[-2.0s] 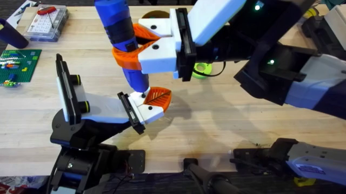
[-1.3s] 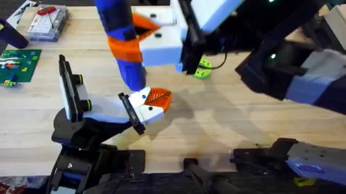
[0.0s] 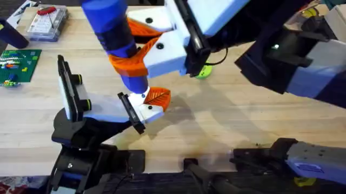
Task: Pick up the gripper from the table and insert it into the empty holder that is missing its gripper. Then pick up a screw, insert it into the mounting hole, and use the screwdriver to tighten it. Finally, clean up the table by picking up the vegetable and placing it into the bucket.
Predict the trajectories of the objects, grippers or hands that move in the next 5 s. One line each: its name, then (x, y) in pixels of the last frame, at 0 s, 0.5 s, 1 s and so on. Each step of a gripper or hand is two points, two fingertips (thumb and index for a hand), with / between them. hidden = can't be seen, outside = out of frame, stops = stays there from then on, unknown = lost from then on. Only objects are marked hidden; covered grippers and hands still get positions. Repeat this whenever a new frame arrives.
blue electric screwdriver: (120, 42) (119, 43) (119, 44) (119, 46) (119, 46) (119, 46) (118, 48) (118, 48) (117, 44) (152, 38) (228, 20)
right gripper: (109, 57)/(112, 32) (109, 56)/(112, 32) (109, 58)/(112, 34) (110, 60)/(112, 38) (109, 59)/(112, 37) (109, 57)/(112, 37) (109, 60)/(111, 39) (109, 60)/(111, 39) (106, 57)/(110, 36) (133, 28)/(139, 14) (206, 13)/(214, 3)

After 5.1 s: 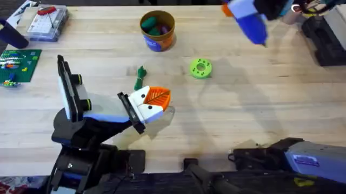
blue electric screwdriver: (245, 16) (261, 33) (262, 54) (256, 62) stops
left gripper: (170, 90)/(170, 92) (170, 90)/(170, 92) (169, 89)/(170, 91) (166, 86)/(171, 92) (155, 74)/(176, 95) (131, 58)/(161, 70) (107, 45)/(146, 51) (114, 60)/(148, 65) (116, 68)/(148, 73) (119, 74)/(149, 80) (114, 74)/(147, 79)
right gripper: (223, 10)/(232, 1) (245, 37)/(254, 27) (249, 56)/(255, 47) (242, 64)/(251, 51) (238, 50)/(260, 29) (258, 15)/(277, 1) (266, 29)/(287, 14) (254, 71)/(282, 59) stops

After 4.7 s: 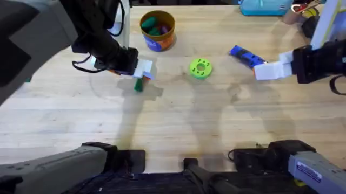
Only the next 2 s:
blue electric screwdriver: (255, 62) (255, 62) (256, 61) (260, 67) (264, 77)
left gripper: (119, 74)/(149, 80) (110, 73)/(145, 78) (103, 70)/(142, 73) (101, 64)/(137, 67) (102, 62)/(131, 64)
human hand: outside outside (261, 96)/(248, 84) (274, 69)/(257, 59) (273, 81)/(260, 72)

